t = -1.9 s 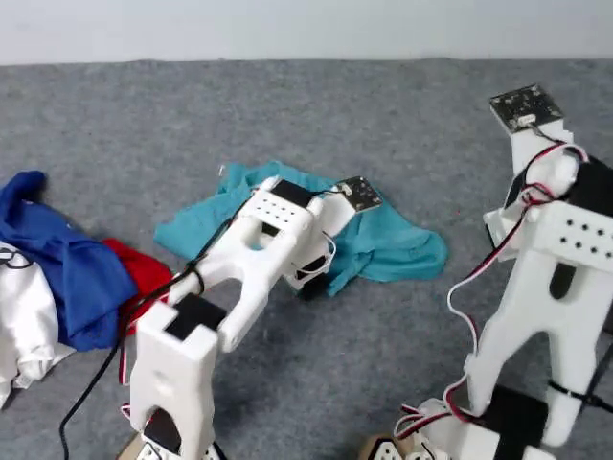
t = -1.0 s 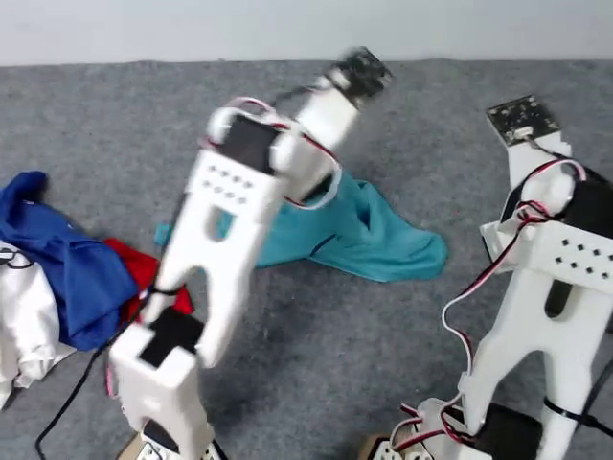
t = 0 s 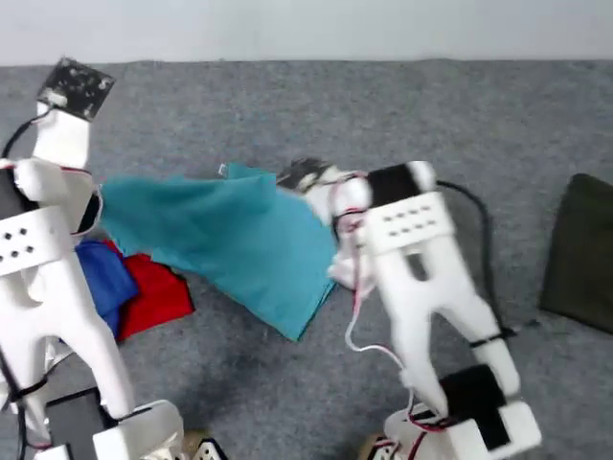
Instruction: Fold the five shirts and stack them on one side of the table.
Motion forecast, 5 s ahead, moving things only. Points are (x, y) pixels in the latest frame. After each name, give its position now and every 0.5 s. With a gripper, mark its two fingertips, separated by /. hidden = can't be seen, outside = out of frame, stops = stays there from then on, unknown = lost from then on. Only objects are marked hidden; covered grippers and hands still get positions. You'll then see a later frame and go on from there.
teal T-shirt: (235, 240) (232, 236) (232, 236) (230, 236) (247, 217) (261, 180) (283, 197) (283, 254) (311, 273) (310, 240) (308, 211)
left gripper: (92, 220)/(99, 215) (89, 230)/(96, 225) (89, 232)/(96, 226) (96, 230)/(103, 225) (128, 203)/(135, 197) (82, 104)/(91, 101) (33, 99)/(44, 97) (17, 168)/(29, 166) (165, 196)/(172, 192) (184, 142)/(191, 138) (199, 97)/(206, 94)
right gripper: (355, 297)/(374, 287) (290, 336)/(311, 320) (283, 345)/(293, 336) (295, 318)/(302, 312) (368, 225)/(375, 221) (416, 130)/(425, 126) (541, 130)/(556, 118) (573, 209)/(588, 196) (456, 172)/(464, 168) (444, 145)/(451, 140) (434, 125)/(440, 120)

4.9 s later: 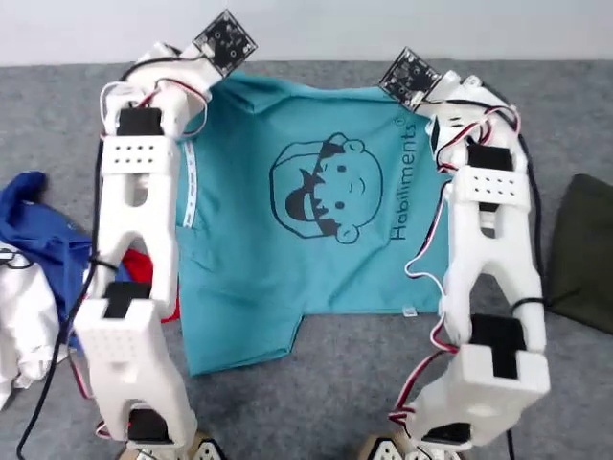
teal T-shirt: (308, 213) (305, 206) (303, 231) (302, 256) (299, 266) stops
left gripper: (199, 99)/(206, 96) (199, 92)/(206, 88) (199, 166)/(206, 162) (199, 239)/(207, 235) (195, 320)/(205, 317) (208, 335)/(193, 317) (209, 292)/(190, 276) (206, 238)/(190, 230) (184, 195)/(170, 193) (87, 195)/(73, 192) outside
right gripper: (435, 123)/(442, 118) (428, 132)/(435, 127) (430, 175)/(437, 172) (432, 219)/(439, 216) (437, 249)/(446, 247) (448, 247)/(468, 244) (437, 241)/(458, 236) (420, 235)/(440, 229) (394, 234)/(413, 226) (336, 252)/(352, 242) (286, 287)/(300, 274)

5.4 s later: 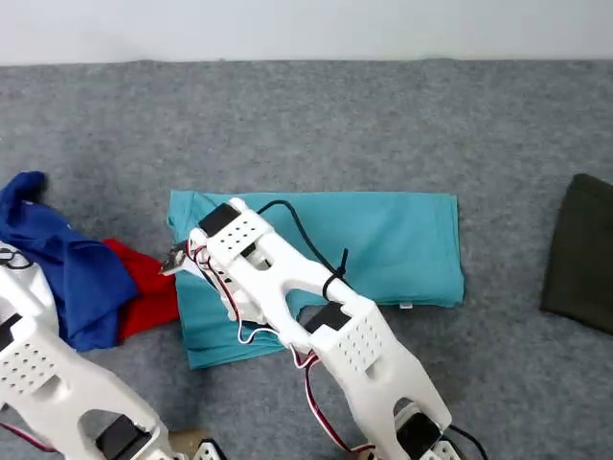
teal T-shirt: (301, 264) (301, 264) (301, 264) (301, 264) (301, 264) (301, 265) (307, 259) (313, 252) stops
right gripper: (251, 324)/(262, 308) (224, 334)/(236, 315) (214, 352)/(227, 331) (212, 360)/(224, 341) (211, 365)/(220, 348) (209, 370)/(216, 360) (220, 334)/(226, 327) (232, 287)/(238, 281) (234, 260)/(244, 251) (231, 256)/(242, 246) (227, 260)/(237, 250)

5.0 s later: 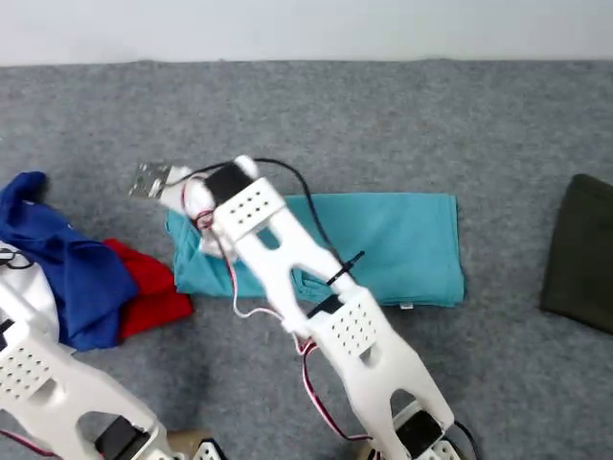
teal T-shirt: (315, 249) (315, 249) (315, 249) (315, 249) (315, 249) (315, 249) (315, 249) (325, 250) (342, 251) (323, 249) (294, 248)
right gripper: (227, 260)/(237, 250) (227, 256)/(235, 248) (223, 259)/(232, 251) (263, 226)/(274, 219) (339, 210)/(358, 204) (410, 226)/(447, 222) (421, 249)/(457, 246) (443, 253)/(461, 250) (457, 242)/(465, 240) (388, 225)/(396, 222) (294, 234)/(303, 230)

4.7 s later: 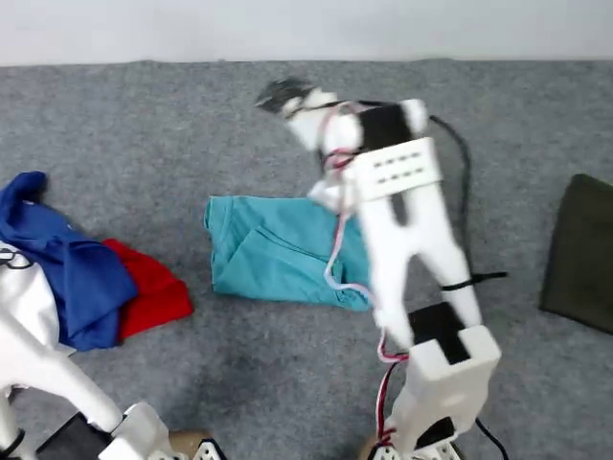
teal T-shirt: (305, 247) (286, 249) (285, 249) (284, 249) (281, 249) (277, 258) (277, 259) (277, 259) (277, 259) (277, 259) (283, 260)
right gripper: (340, 218)/(349, 215) (263, 244)/(272, 240) (260, 238)/(274, 229) (286, 238)/(302, 229) (297, 264)/(307, 257) (240, 260)/(251, 252) (223, 296)/(234, 287) (247, 264)/(261, 254) (307, 271)/(338, 255) (307, 288)/(362, 269) (315, 293)/(364, 265)

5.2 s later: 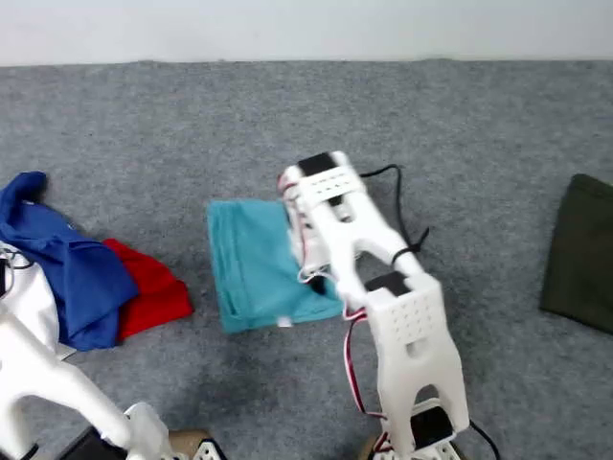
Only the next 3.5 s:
teal T-shirt: (286, 261) (352, 249) (349, 237) (349, 237) (349, 237) (348, 238) (365, 241) (458, 237)
right gripper: (321, 293)/(364, 261) (411, 242)/(423, 232) (401, 211)/(423, 207) (375, 209)/(417, 214) (349, 233)/(405, 246) (345, 233)/(398, 254) (371, 236)/(401, 241) (458, 226)/(482, 232)

